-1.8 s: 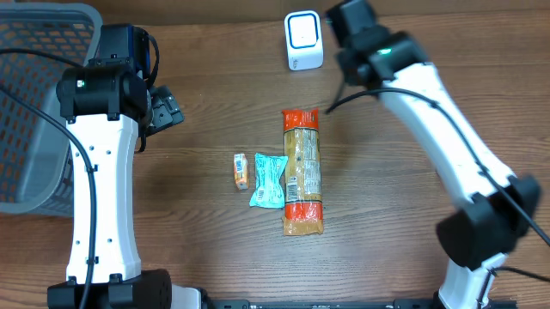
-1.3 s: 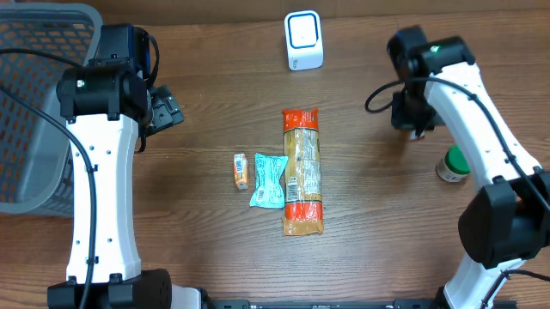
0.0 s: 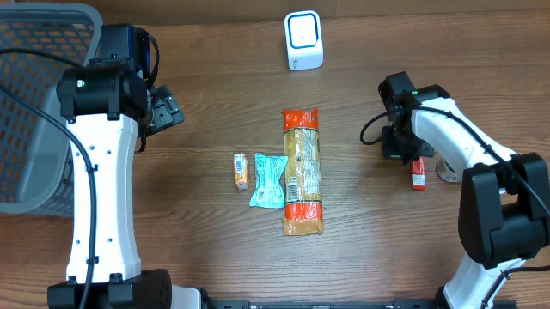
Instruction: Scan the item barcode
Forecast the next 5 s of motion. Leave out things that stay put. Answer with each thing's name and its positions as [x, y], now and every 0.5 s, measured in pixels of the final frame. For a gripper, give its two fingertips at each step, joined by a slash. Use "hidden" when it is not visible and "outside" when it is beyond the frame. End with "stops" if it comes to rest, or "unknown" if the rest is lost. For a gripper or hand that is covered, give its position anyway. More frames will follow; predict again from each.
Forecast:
red stick sachet: [418, 163] [421, 164] [423, 165] [425, 166] stops
robot's right gripper: [406, 155]/[406, 155] [408, 145]/[408, 145] [413, 153]/[413, 153] [415, 164]/[419, 164] [372, 177]/[377, 176] [281, 197]/[295, 191] [262, 170]/[280, 165] [263, 177]/[281, 172] [269, 185]/[291, 180] [267, 175]/[289, 170] [264, 179]/[281, 174]

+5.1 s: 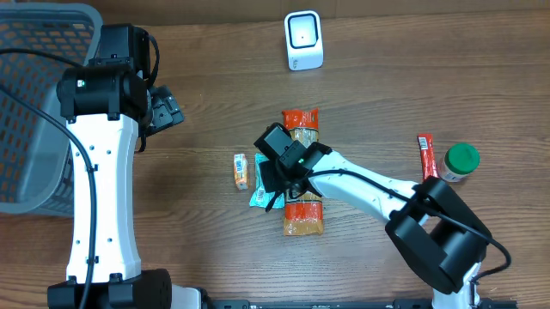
teal snack packet: [269, 180] [269, 180] [272, 176] [307, 172] [360, 167] [360, 170] stops
robot's right gripper: [265, 180]/[282, 175] [267, 179]/[284, 175] [272, 179]/[273, 179] [313, 156]/[314, 156] [363, 164]/[363, 164] [360, 171]/[372, 168] [358, 153]/[366, 151] [355, 176]/[355, 176] [355, 179]/[355, 179] [350, 185]/[350, 185] [353, 186]/[353, 186]

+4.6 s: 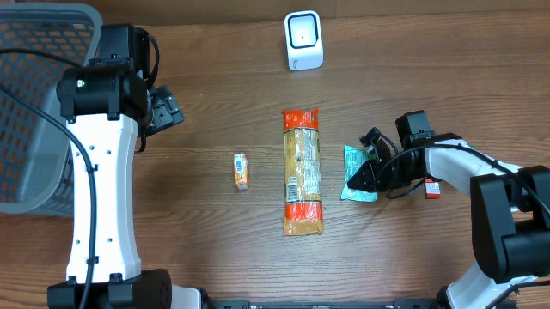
robot's right gripper: [350, 186]/[350, 186] [353, 186]/[353, 186] [354, 182]/[354, 182] [364, 179]/[364, 179] [365, 179]/[365, 179] [362, 178]/[362, 178] [360, 177]/[360, 177] [361, 177]/[361, 177] [363, 172]/[373, 172] [370, 156]/[389, 155] [365, 167]/[380, 165]

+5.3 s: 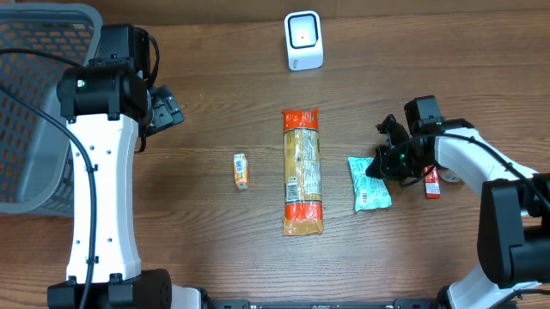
teal snack packet: [370, 184] [377, 149] [382, 146] [380, 134] [373, 66] [330, 18] [316, 11] [311, 13] [302, 17] [301, 18] [330, 71]
robot's right gripper: [370, 173]/[371, 173] [379, 138]/[380, 137] [385, 135]/[386, 135] [378, 136]/[379, 135] [383, 35]/[384, 35] [323, 18]/[324, 17] [318, 12]/[318, 12] [309, 1]/[309, 1] [296, 11]/[297, 11] [296, 13]/[297, 13] [324, 9]/[324, 9]

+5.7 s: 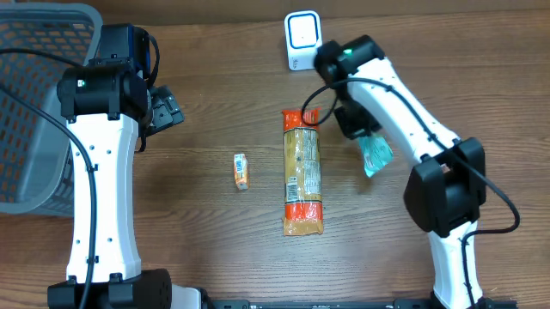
teal snack packet: [372, 150] [390, 172] [396, 167] stops
spaghetti pack with red ends: [302, 172] [302, 172] [302, 172] [302, 172] [302, 172] [302, 172] [302, 172] [302, 172] [299, 169] [308, 158] [327, 144]
robot's right gripper: [373, 134]/[374, 134] [392, 160]/[395, 159] [383, 155]/[413, 148] [389, 151]/[420, 145] [343, 144]/[377, 140] [301, 146]/[340, 144] [295, 157]/[330, 156] [294, 165]/[319, 166] [300, 165]/[306, 165] [306, 151]/[310, 150] [330, 146]/[334, 144]

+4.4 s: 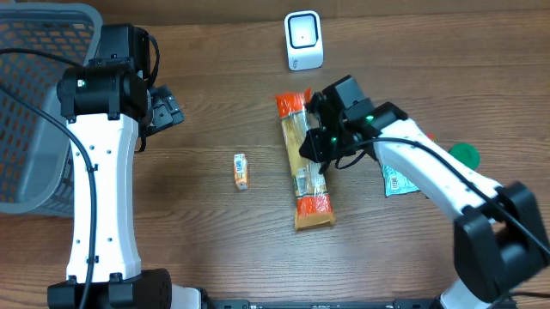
spaghetti pack with red ends: [304, 160] [324, 153] [340, 110] [331, 45] [298, 34] [279, 7] [277, 21] [279, 25] [301, 41] [333, 119] [363, 159]
robot's right gripper: [303, 153]/[308, 152] [324, 149]/[327, 147] [343, 108]/[346, 104] [337, 41]/[340, 36] [293, 33]/[295, 29] [276, 7]/[277, 4] [276, 28]/[276, 26] [275, 25]/[276, 23] [293, 43]/[294, 40] [329, 114]/[332, 112] [362, 148]/[365, 146]

